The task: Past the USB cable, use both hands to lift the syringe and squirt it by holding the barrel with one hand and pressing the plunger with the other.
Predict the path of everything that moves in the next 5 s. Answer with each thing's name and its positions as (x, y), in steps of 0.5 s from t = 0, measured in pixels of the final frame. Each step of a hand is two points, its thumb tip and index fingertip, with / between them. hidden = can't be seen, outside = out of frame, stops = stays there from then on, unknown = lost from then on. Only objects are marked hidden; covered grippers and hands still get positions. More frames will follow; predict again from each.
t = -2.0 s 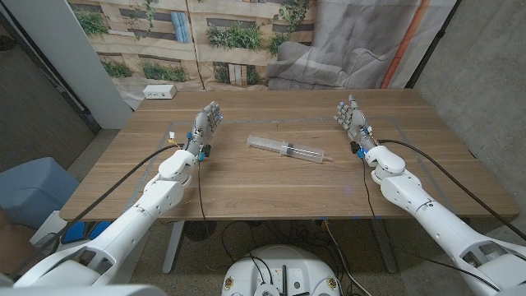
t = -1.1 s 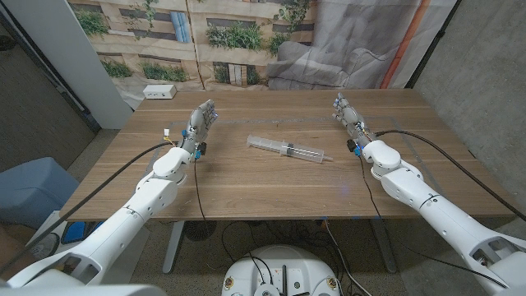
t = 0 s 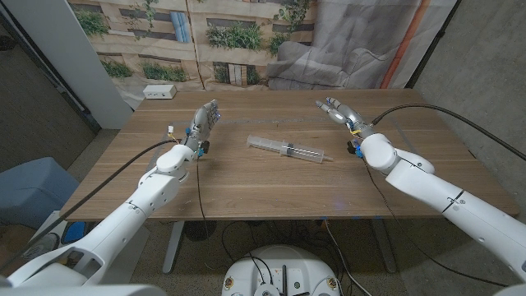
left robot hand: (215, 100)/(216, 103) (215, 102)/(218, 104) (216, 103)/(219, 105) (216, 104)/(219, 107) (215, 107)/(217, 109) (215, 109)/(217, 112) (214, 111)/(217, 113) (214, 112)/(216, 115) stops
right robot hand: (316, 102)/(327, 99) (306, 113)/(318, 101) (301, 121)/(316, 104) (296, 129)/(309, 109) (291, 141)/(306, 115) (288, 149)/(304, 121) (289, 154)/(303, 126) (291, 158)/(303, 130) (292, 160)/(302, 133) (294, 162)/(301, 136) (297, 162)/(301, 138)

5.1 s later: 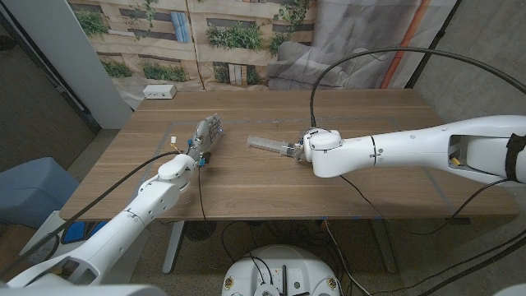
large clear plastic syringe: (288, 150) (288, 150) (288, 150) (290, 148) (292, 142) (293, 135) (293, 127) (294, 122) (298, 122) stops
left robot hand: (216, 114)/(219, 118) (217, 115)/(220, 118) (218, 115)/(220, 118) (218, 114)/(221, 117) (218, 109)/(220, 111) (220, 100)/(223, 103) (225, 93)/(227, 95) (233, 86)/(237, 87) (240, 81)/(246, 82) (246, 76)/(251, 78) (251, 77)/(257, 79)
right robot hand: (298, 162)/(301, 139) (299, 161)/(301, 140) (301, 160)/(302, 142) (304, 158)/(304, 141) (306, 153)/(306, 137) (306, 149)/(307, 132) (305, 144)/(309, 126) (307, 141)/(309, 123) (309, 140)/(311, 122) stops

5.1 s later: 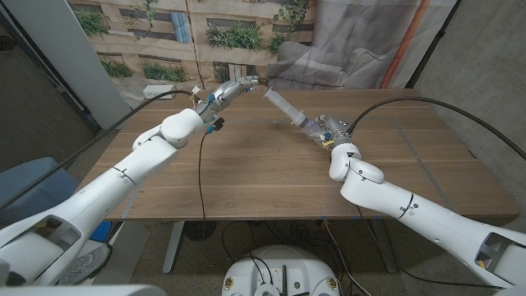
large clear plastic syringe: (301, 121) (300, 116) (301, 113) (301, 111) (301, 110) stops
left robot hand: (251, 77)/(258, 80) (261, 77)/(268, 80) (265, 76)/(273, 78) (266, 73)/(273, 76) (266, 72)/(273, 75) (267, 71)/(273, 74) (268, 70)/(274, 73) (270, 69)/(276, 72) (273, 70)/(279, 73) (275, 71)/(281, 74) (277, 73)/(283, 76)
right robot hand: (311, 138)/(315, 121) (310, 134)/(313, 118) (310, 131)/(314, 114) (309, 128)/(313, 112) (308, 127)/(313, 110) (306, 125)/(312, 109) (305, 123)/(311, 107) (304, 121)/(311, 105) (303, 119)/(310, 103) (301, 117)/(309, 102) (299, 116)/(308, 101)

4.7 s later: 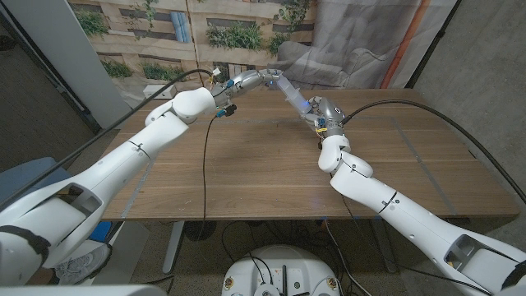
large clear plastic syringe: (302, 105) (302, 106) (302, 107) (303, 107) (303, 108) (304, 109) (305, 111) (308, 113) (310, 113) (311, 115) (310, 118)
left robot hand: (276, 72)/(282, 75) (278, 73)/(284, 76) (280, 76)/(287, 79) (282, 78)/(289, 81) (283, 80)/(291, 83) (282, 78)/(289, 81) (274, 74)/(281, 77) (263, 73)/(270, 76) (251, 74)/(258, 76) (242, 82)/(247, 84) (233, 90)/(235, 91)
right robot hand: (301, 117)/(309, 101) (298, 116)/(307, 100) (298, 115)/(307, 99) (298, 115)/(307, 99) (298, 114)/(307, 98) (298, 115)/(307, 99) (300, 119)/(309, 102) (304, 120)/(311, 104) (308, 123)/(314, 104) (311, 124)/(314, 106) (311, 127)/(313, 109)

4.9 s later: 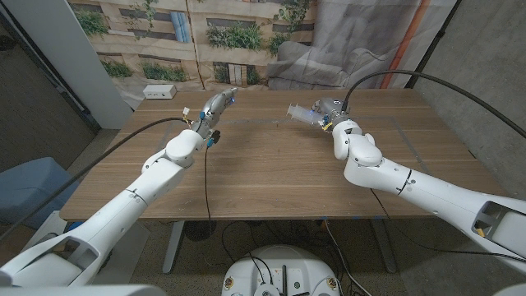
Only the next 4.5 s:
large clear plastic syringe: (311, 117) (308, 123) (305, 129) (303, 134) (302, 138) stops
left robot hand: (234, 89)/(237, 90) (227, 95)/(228, 97) (221, 101)/(223, 103) (218, 105)/(220, 108) (218, 109)/(220, 111) (219, 109)/(223, 113) stops
right robot hand: (311, 126)/(313, 108) (309, 132)/(310, 114) (307, 138)/(308, 119) (306, 143)/(305, 124) (305, 148)/(304, 129) (304, 148)/(303, 130) (303, 148)/(301, 129) (299, 149)/(299, 127) (296, 148)/(297, 124) (293, 145)/(295, 122)

